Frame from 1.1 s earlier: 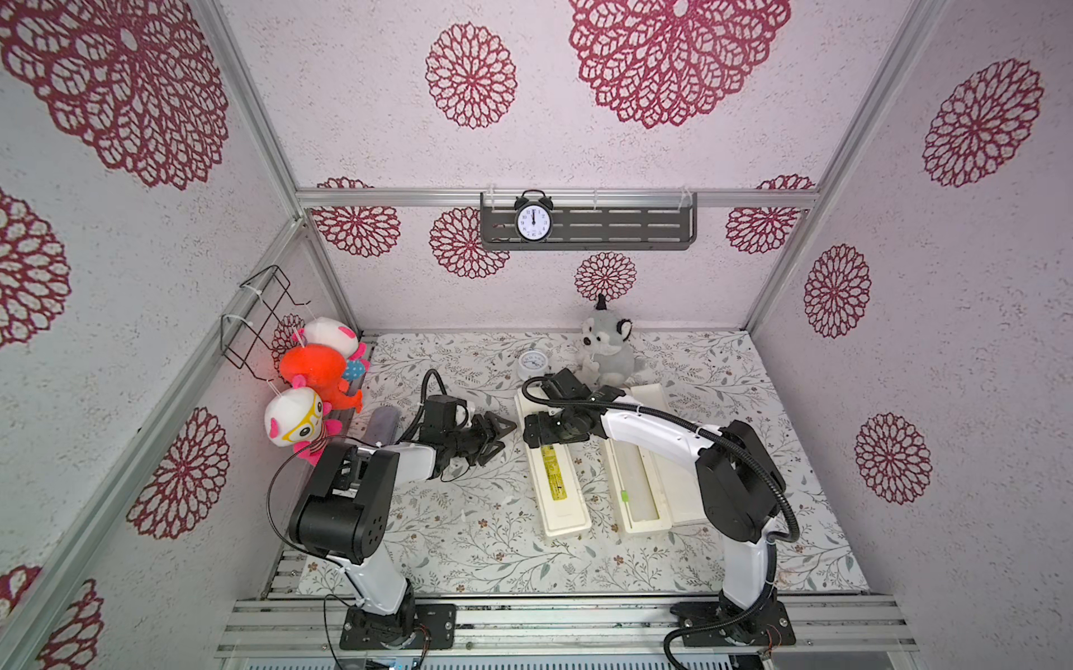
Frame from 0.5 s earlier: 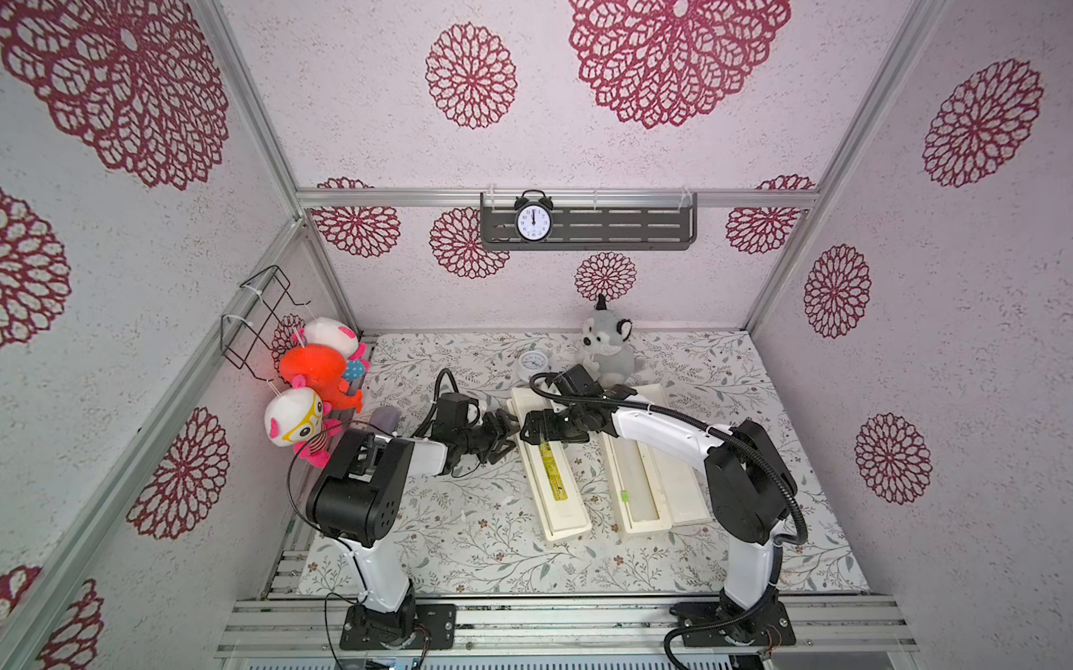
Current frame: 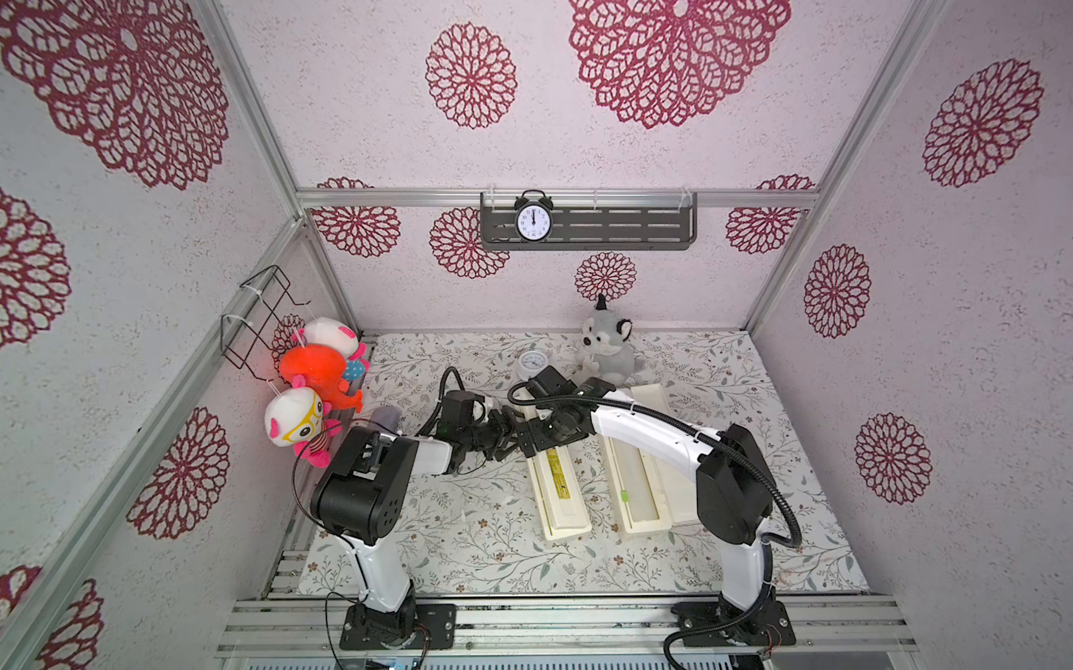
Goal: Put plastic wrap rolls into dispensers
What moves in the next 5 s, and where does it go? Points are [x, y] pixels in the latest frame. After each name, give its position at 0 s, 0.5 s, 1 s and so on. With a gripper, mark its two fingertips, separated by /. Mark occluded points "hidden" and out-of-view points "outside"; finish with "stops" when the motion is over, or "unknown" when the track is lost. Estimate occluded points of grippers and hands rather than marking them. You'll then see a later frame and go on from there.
cream plastic wrap dispenser: [552, 462] [555, 461] [558, 461] [562, 460] [566, 458] [575, 457] [580, 457] [568, 462] stops
robot's left gripper: [522, 441]/[534, 420] [523, 441]/[534, 420] [529, 432]/[542, 411] [531, 434]/[545, 413] [531, 436]/[544, 416] [529, 446]/[541, 427] [527, 446]/[539, 428] [512, 435]/[524, 418] [494, 432]/[509, 414] [451, 408]/[482, 392] [367, 432]/[407, 416]
robot's right gripper: [521, 449]/[559, 436] [534, 448]/[565, 445] [528, 440]/[563, 435] [545, 446]/[573, 441] [555, 435]/[574, 441] [575, 420]/[597, 430] [580, 431]/[605, 437] [556, 453]/[582, 458] [573, 437]/[610, 440] [679, 405]/[722, 415] [717, 438]/[760, 453]

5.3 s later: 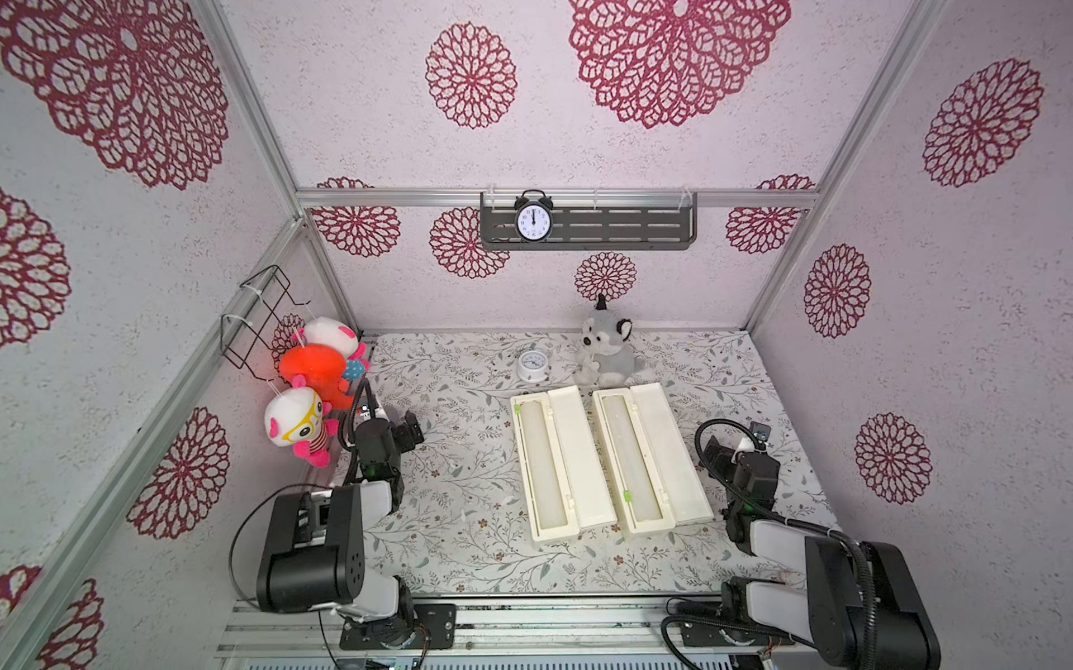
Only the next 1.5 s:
robot's right gripper: [712, 439]/[756, 453] [709, 421]/[753, 432] [695, 431]/[737, 438] [695, 426]/[738, 433]

